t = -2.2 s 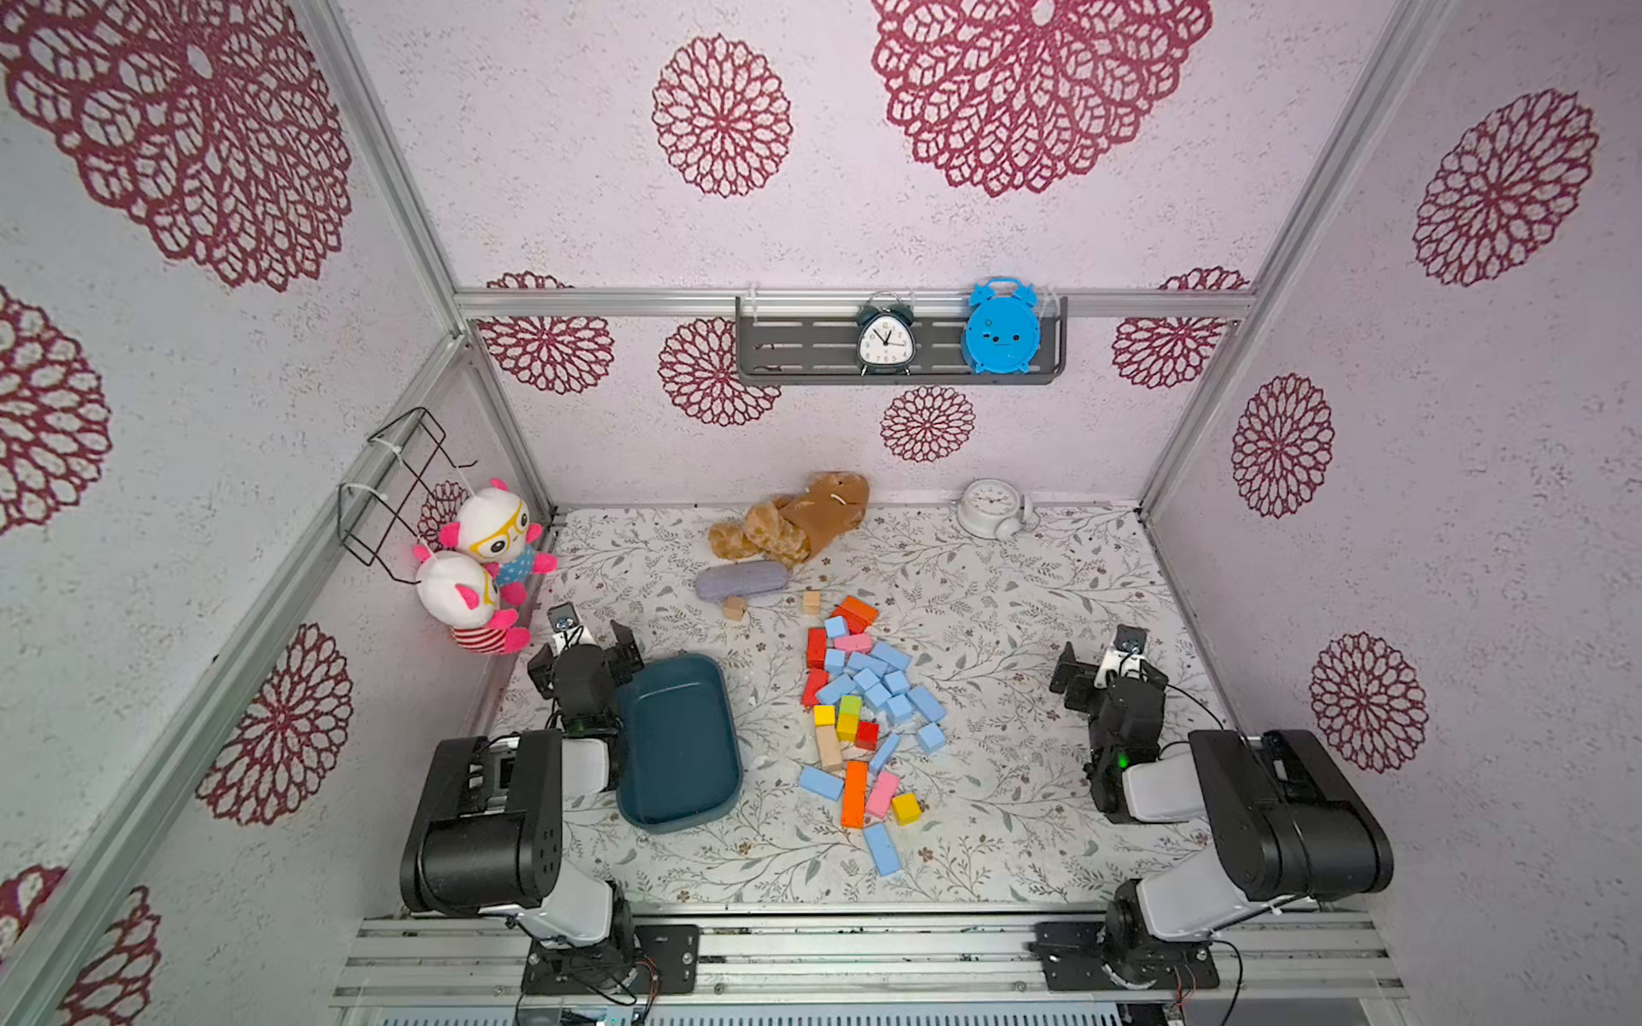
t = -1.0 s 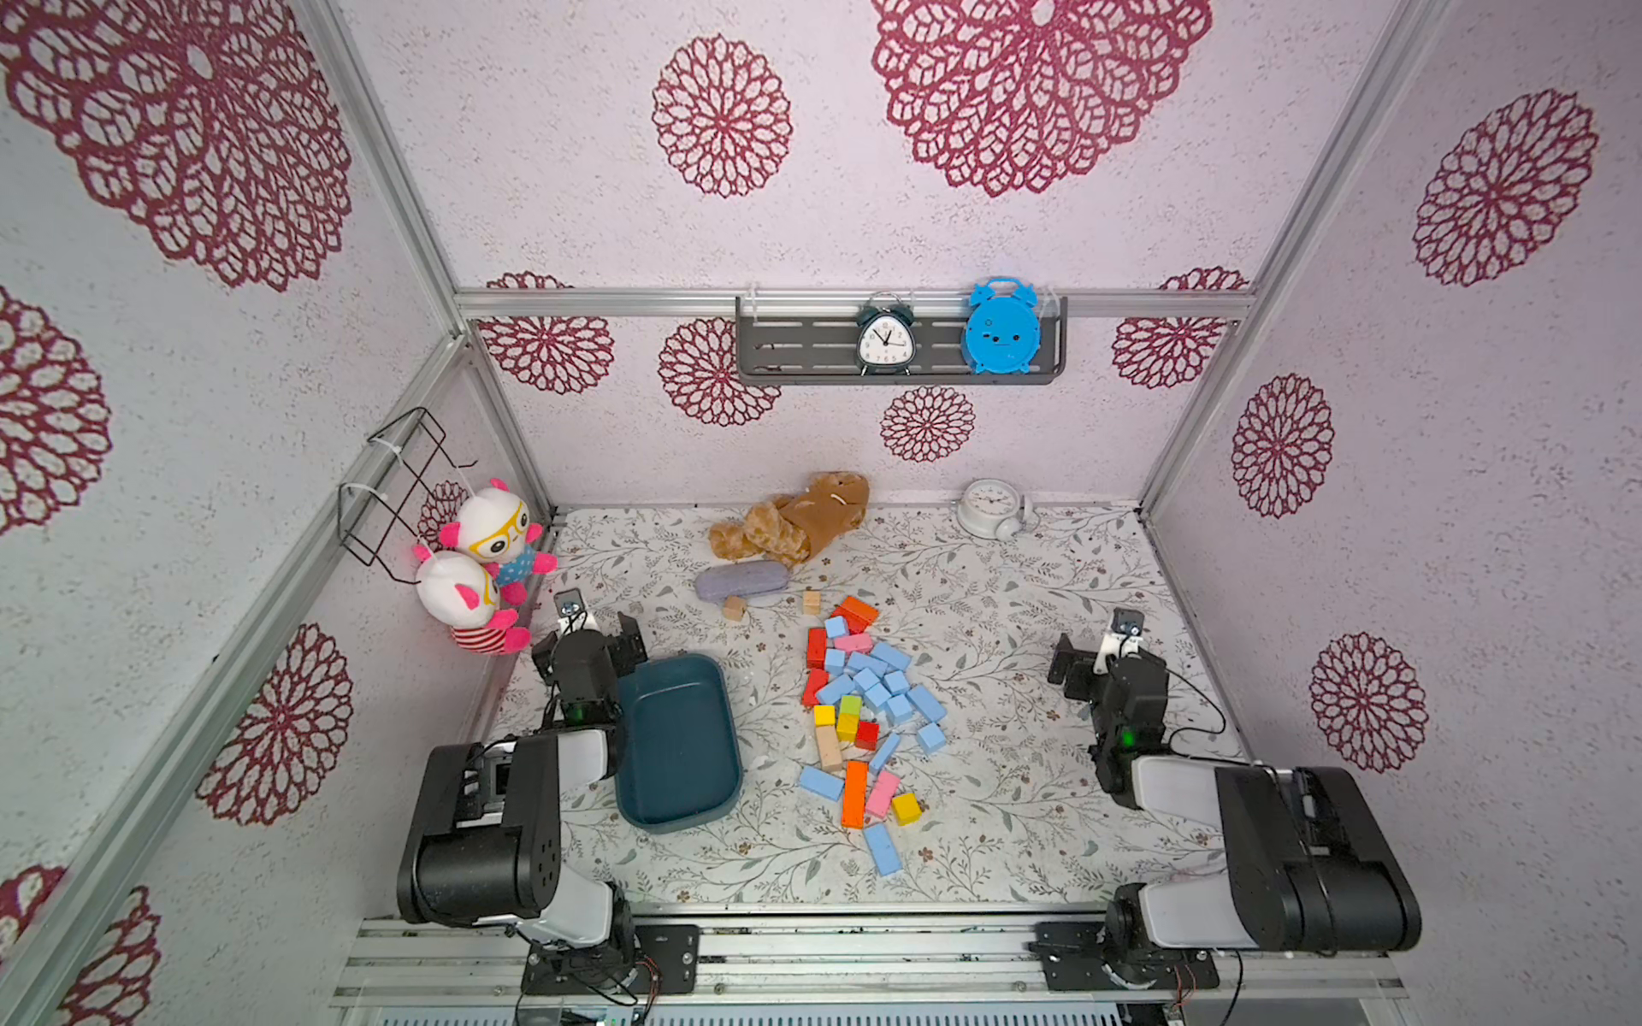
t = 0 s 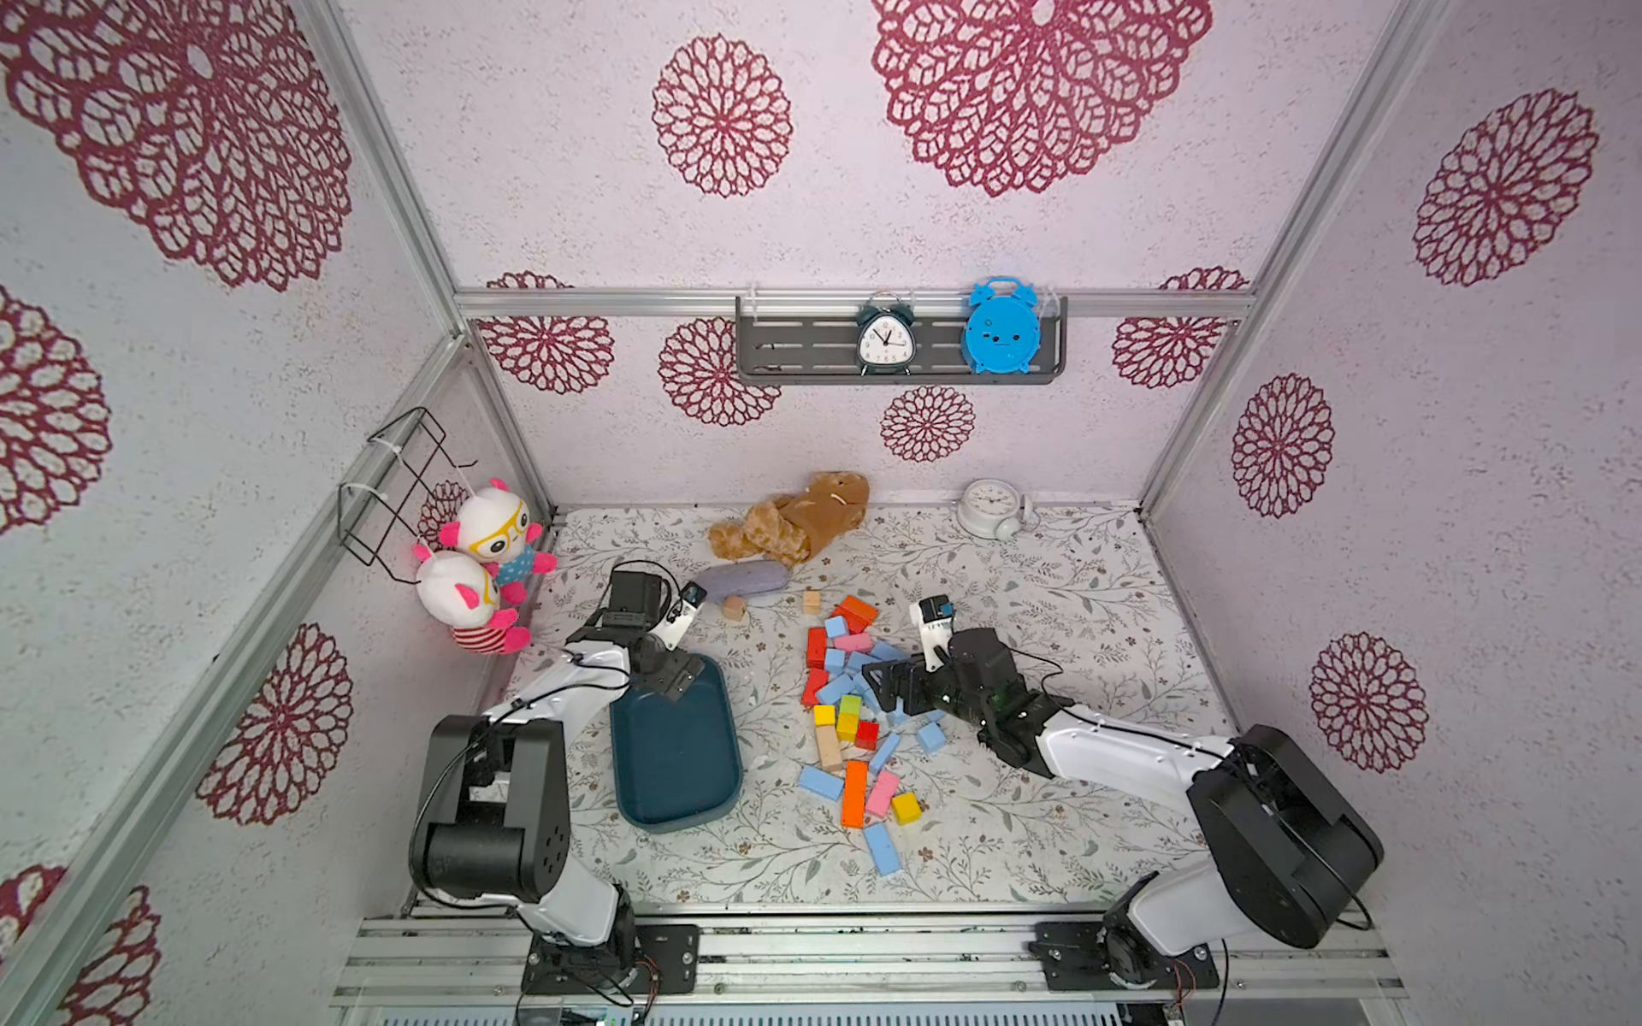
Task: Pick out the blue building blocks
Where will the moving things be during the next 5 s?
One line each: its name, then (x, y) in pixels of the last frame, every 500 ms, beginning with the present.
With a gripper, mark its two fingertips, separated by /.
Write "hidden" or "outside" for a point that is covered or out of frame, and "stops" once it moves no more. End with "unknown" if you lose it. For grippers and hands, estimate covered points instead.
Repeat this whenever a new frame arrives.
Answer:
dark teal tray: (677, 741) (688, 694) (690, 685) (690, 685) (690, 685) (710, 689) (735, 695) (759, 700) stops
light blue cube: (836, 626) (836, 626) hidden hidden hidden hidden hidden hidden hidden (739, 667) (739, 664)
robot's left gripper: (633, 638)/(682, 673) (683, 573)/(726, 612) (638, 576)/(696, 584) (601, 620)/(659, 610) (610, 630)/(666, 616) (617, 655)/(670, 631) (674, 654)/(723, 629) (664, 649)/(709, 617) (612, 663)/(653, 622) (621, 659)/(660, 618) (658, 657)/(698, 620)
robot's right gripper: (863, 670)/(911, 659) (872, 638)/(917, 634) (841, 607)/(875, 603) (822, 617)/(853, 613) (832, 622)/(857, 619) (846, 620)/(871, 618) (870, 607)/(896, 609) (791, 620)/(815, 625) (744, 652)/(765, 662) (735, 644)/(765, 661) (791, 623)/(827, 638)

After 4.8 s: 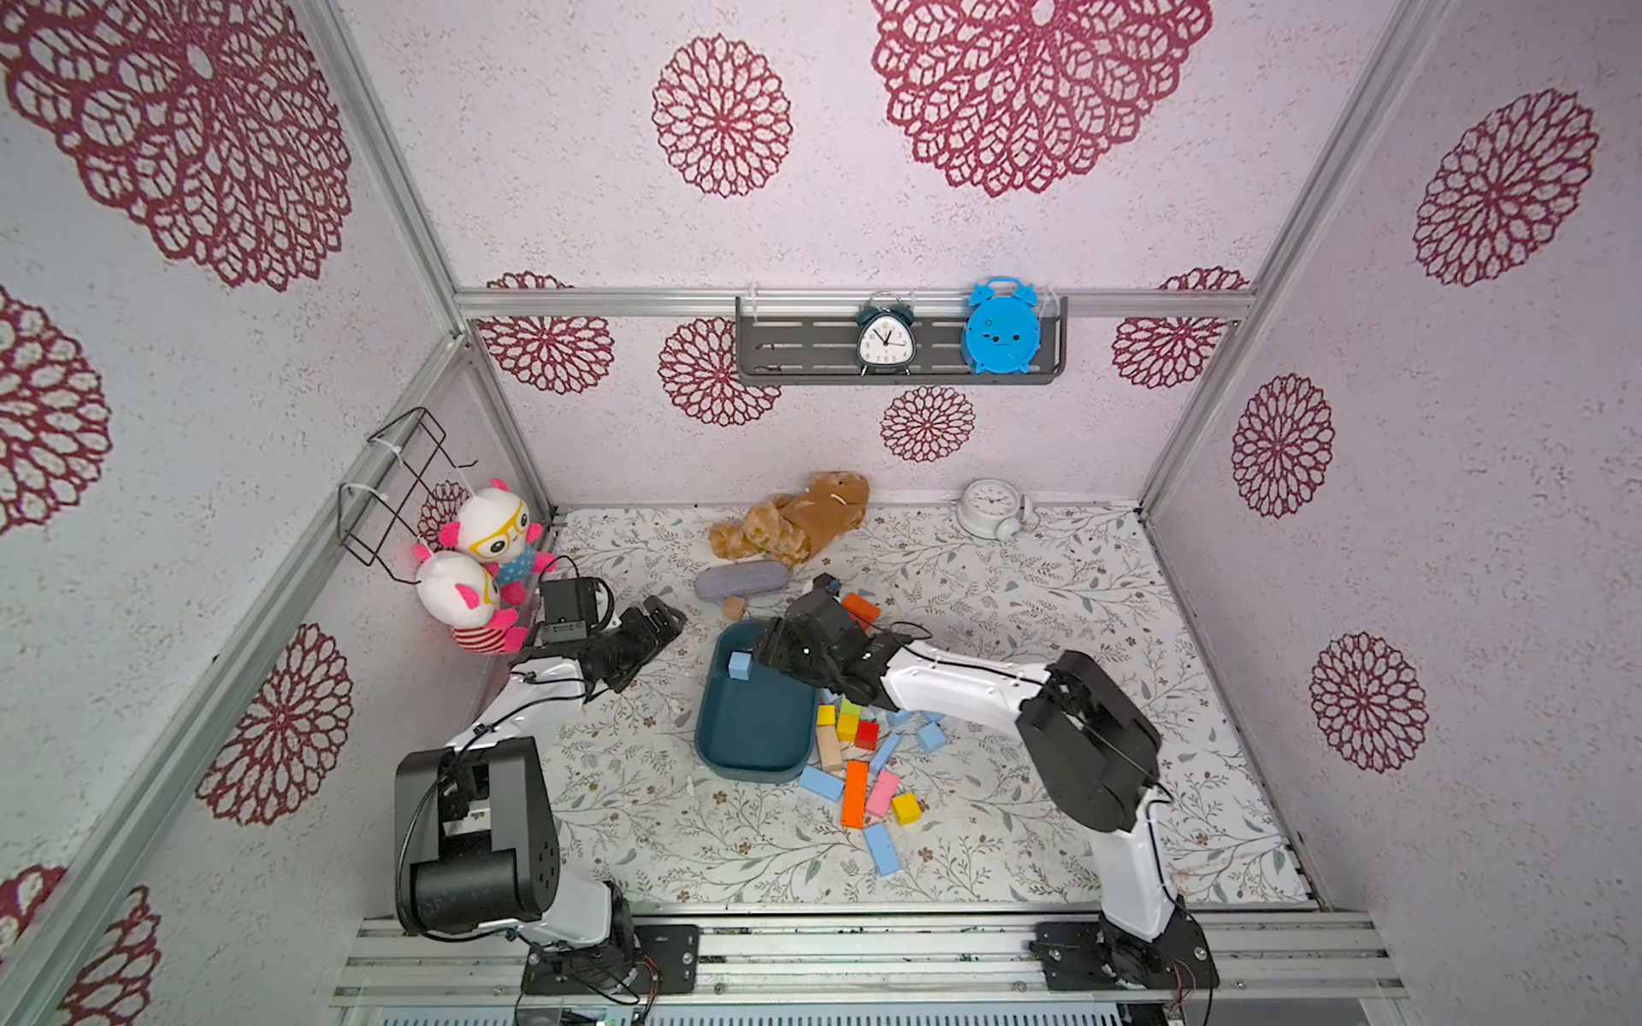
robot's left gripper: (645, 657)/(683, 618) (676, 661)/(715, 625) (699, 685)/(731, 642) (704, 709)/(734, 663) (693, 713)/(727, 669) (681, 714)/(718, 672) (659, 643)/(707, 614) (784, 600)/(836, 610) (834, 647)/(887, 662) (833, 673)/(886, 684) (854, 697)/(907, 709)
robot's right gripper: (754, 637)/(788, 652) (862, 650)/(899, 671) (847, 661)/(884, 683) (804, 645)/(839, 666) (819, 650)/(857, 671) (781, 655)/(814, 671) (807, 654)/(840, 669) (909, 668)/(947, 689) (938, 674)/(976, 697) stops

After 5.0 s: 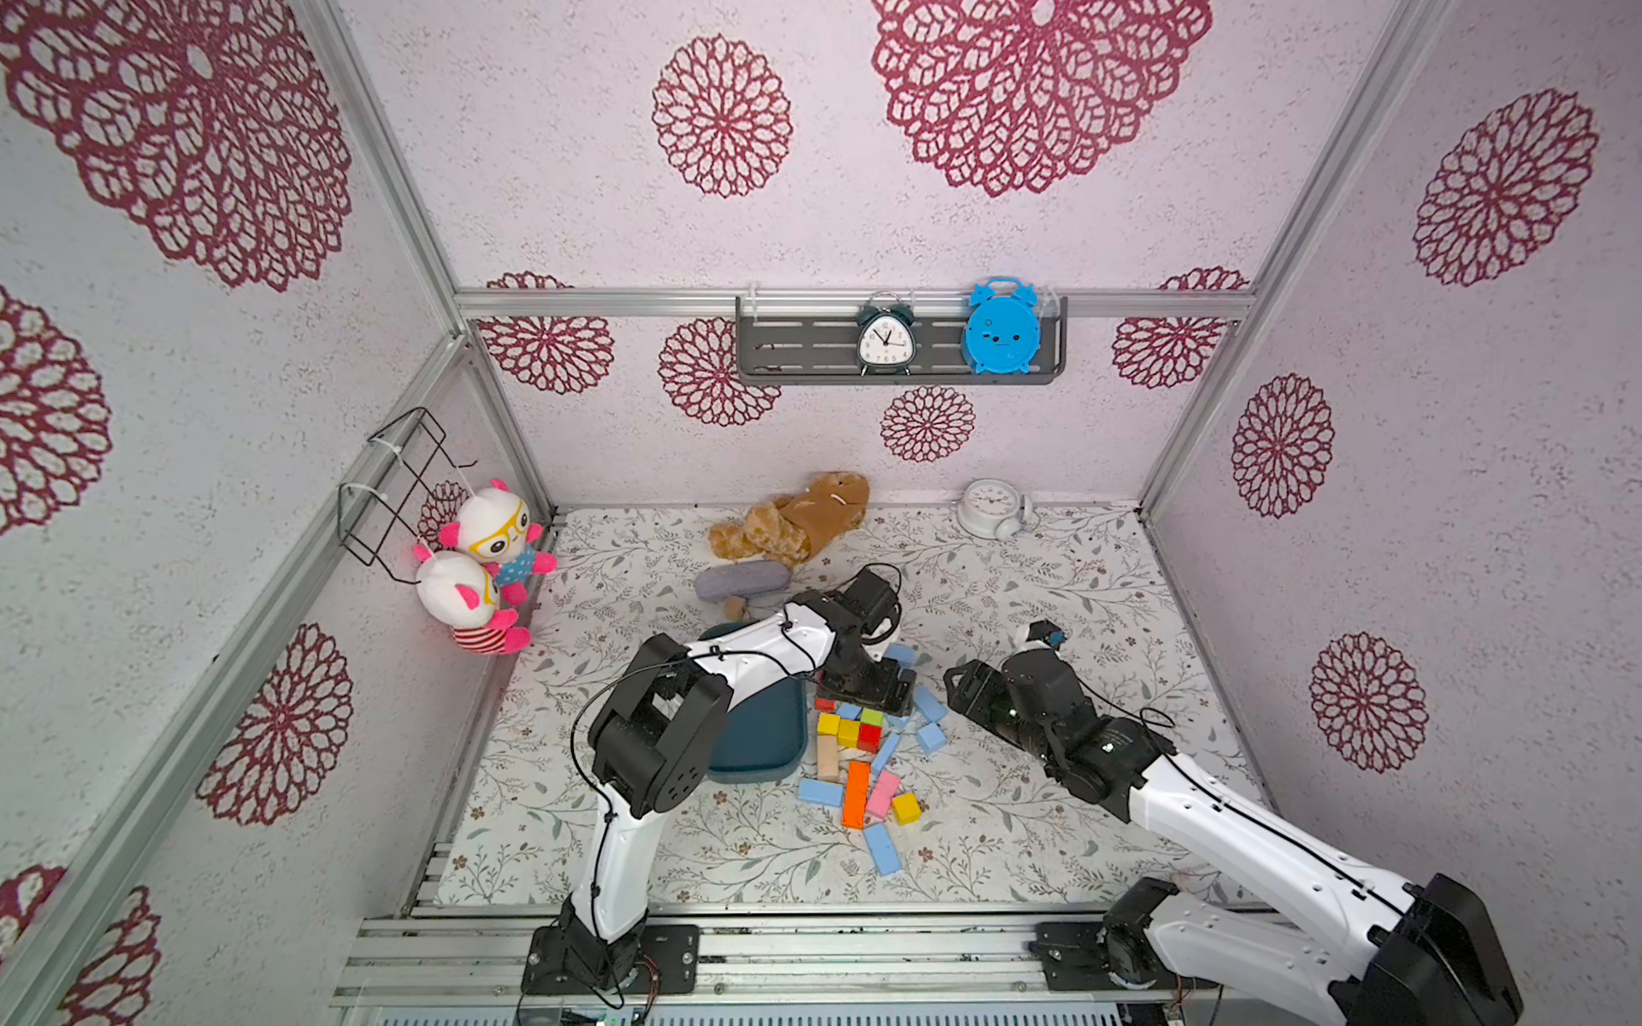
light blue cube: hidden (849, 667) (849, 668) (849, 669) hidden hidden (734, 646) (744, 657) stops
robot's left gripper: (854, 697)/(907, 709) (827, 629)/(872, 639) (845, 648)/(871, 653) (836, 658)/(867, 664) (837, 669)/(856, 673) (826, 640)/(846, 643) (725, 633)/(746, 630) (733, 646)/(752, 642) (719, 641)/(757, 635) (626, 671)/(665, 643) (644, 668)/(678, 637)
robot's right gripper: (947, 675)/(984, 697) (945, 679)/(983, 701) (943, 680)/(981, 702) (943, 679)/(981, 700) (944, 674)/(980, 695) (923, 668)/(959, 687) (861, 657)/(897, 671) (841, 655)/(878, 668) (818, 641)/(856, 652) (744, 644)/(785, 648) (730, 652)/(766, 654)

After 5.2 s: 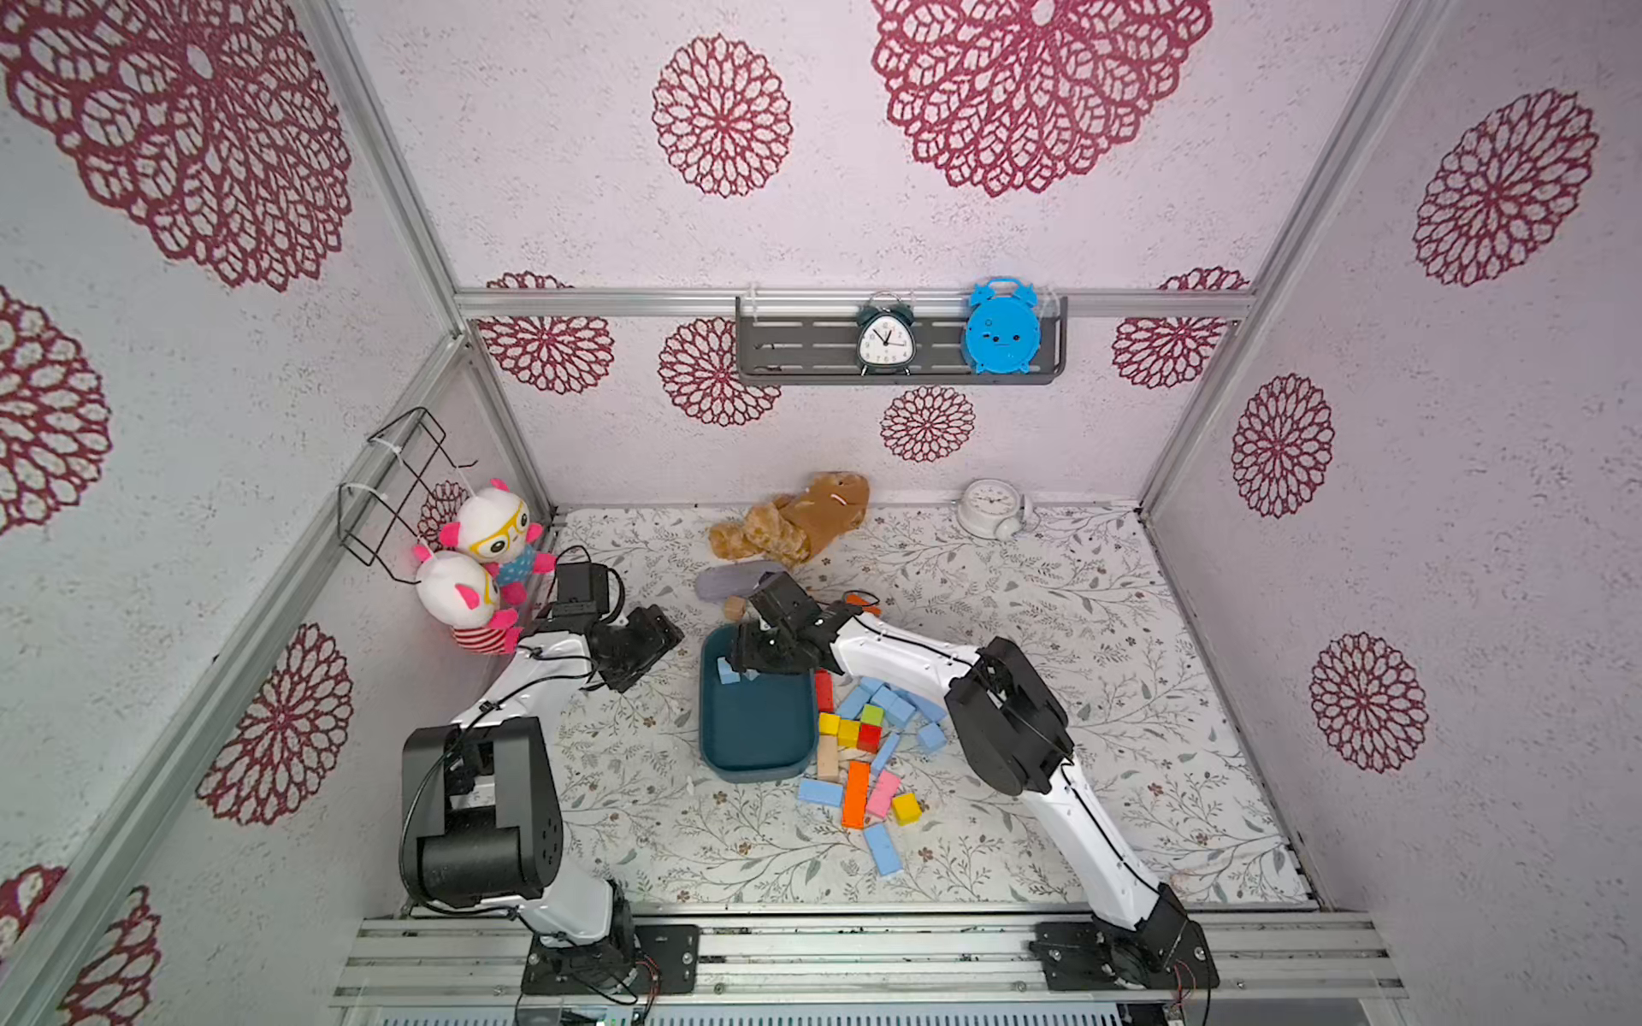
light blue cube: (872, 682) (872, 682) (872, 682) (872, 682) (872, 682) hidden hidden hidden hidden hidden (770, 657)
robot's left gripper: (647, 666)/(680, 635) (653, 667)/(686, 637) (710, 645)/(745, 627) (713, 647)/(748, 629) (686, 654)/(724, 631) (682, 658)/(721, 635) (684, 665)/(726, 636) (661, 675)/(699, 638) (645, 675)/(682, 636) stops
robot's right gripper: (727, 653)/(762, 656) (730, 654)/(768, 659) (812, 643)/(854, 645) (870, 665)/(910, 663) (843, 668)/(879, 659) (853, 681)/(886, 671) (869, 677)/(888, 672) (803, 629)/(824, 626) (764, 643)/(784, 640) (754, 641)/(775, 639) (748, 641)/(777, 638)

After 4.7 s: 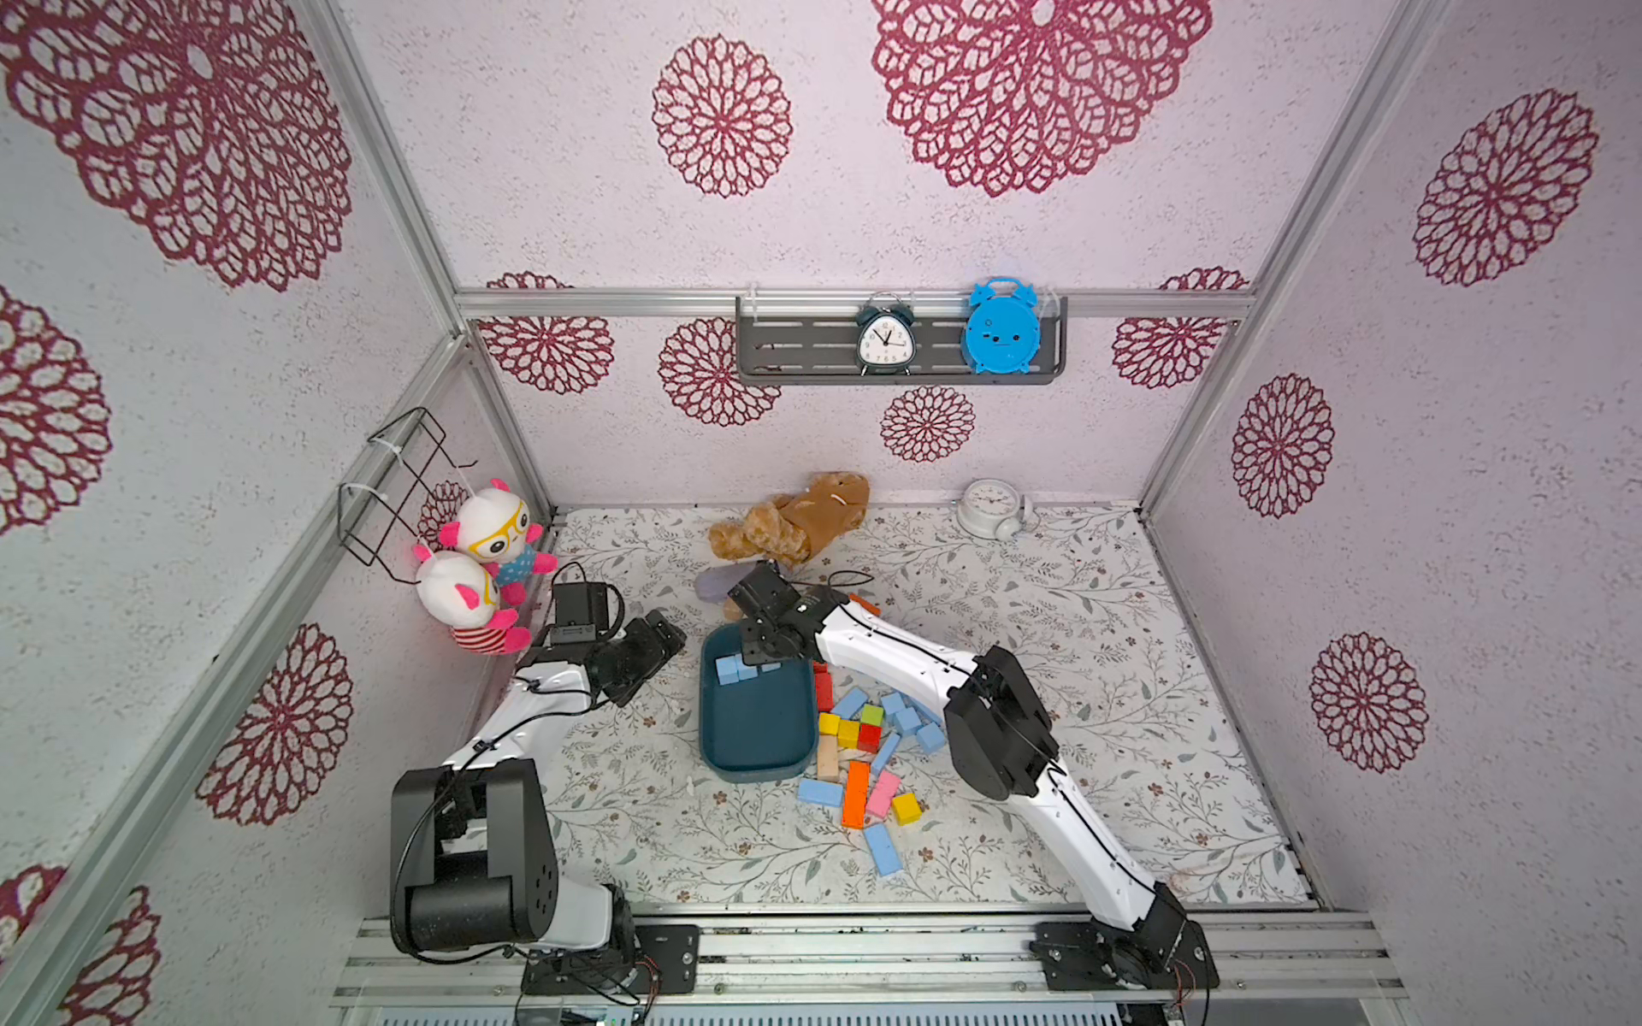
light blue cube: (929, 734) (929, 734) (929, 734) hidden hidden hidden (870, 662) (856, 657) (843, 648) (839, 640) hidden
robot's left gripper: (645, 674)/(683, 636) (662, 672)/(699, 636) (676, 664)/(714, 633) (676, 661)/(714, 632) (717, 640)/(748, 620) (730, 638)/(757, 625) (802, 603)/(821, 641) (827, 621)/(834, 666) (841, 631)/(845, 667) (842, 640)/(844, 661) (764, 619)/(770, 637)
robot's right gripper: (751, 642)/(777, 640) (769, 652)/(801, 650) (857, 667)/(891, 670) (916, 720)/(956, 721) (911, 737)/(947, 733) (920, 735)/(941, 732) (875, 670)/(890, 673) (849, 657)/(858, 664) (843, 651)/(851, 659) (839, 647)/(850, 660) (880, 653)/(898, 669)

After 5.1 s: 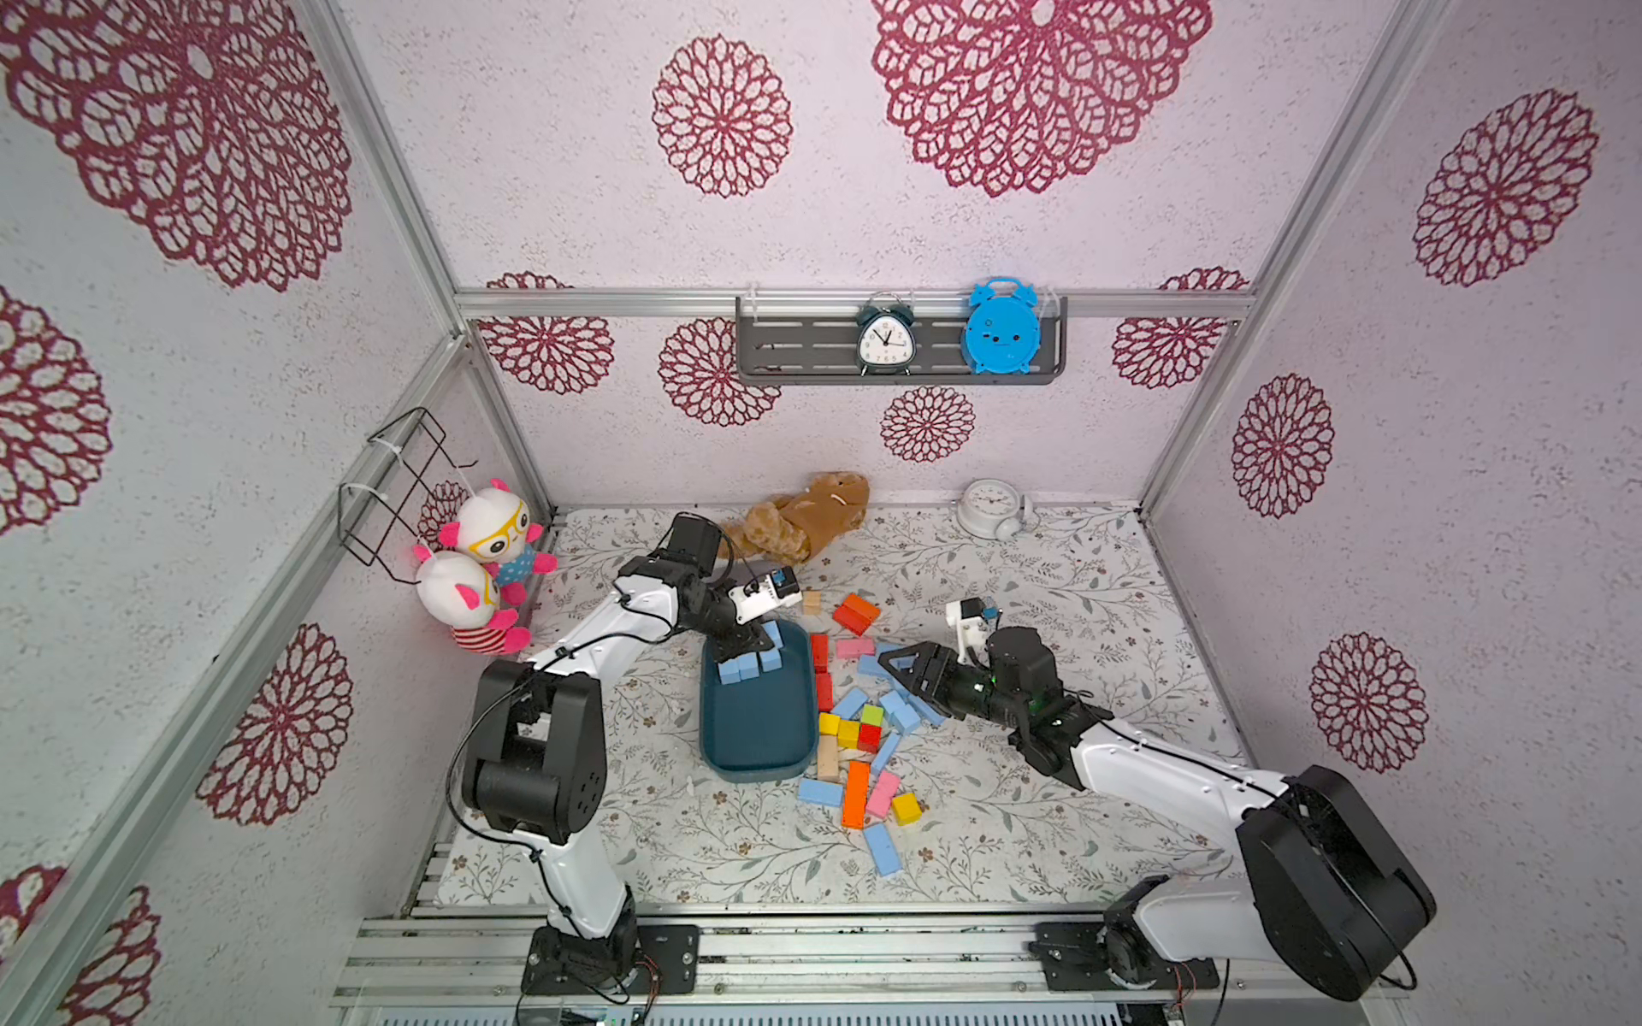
robot's left gripper: (764, 628)/(770, 645) (777, 637)/(782, 654) (786, 633)/(791, 650) (775, 631)/(784, 660) (776, 610)/(791, 644) (777, 699)/(781, 746) (750, 741)/(752, 788) (735, 733)/(739, 783) (797, 635)/(808, 684) (833, 619)/(842, 664) (848, 629)/(849, 676)
robot's right gripper: (880, 658)/(900, 673) (880, 660)/(899, 676) (875, 660)/(892, 676) (872, 651)/(888, 667) (877, 667)/(899, 682) (855, 677)/(883, 687) (860, 691)/(887, 702) (876, 685)/(904, 695) (901, 679)/(932, 689) (910, 663)/(943, 674) (932, 669)/(965, 681)

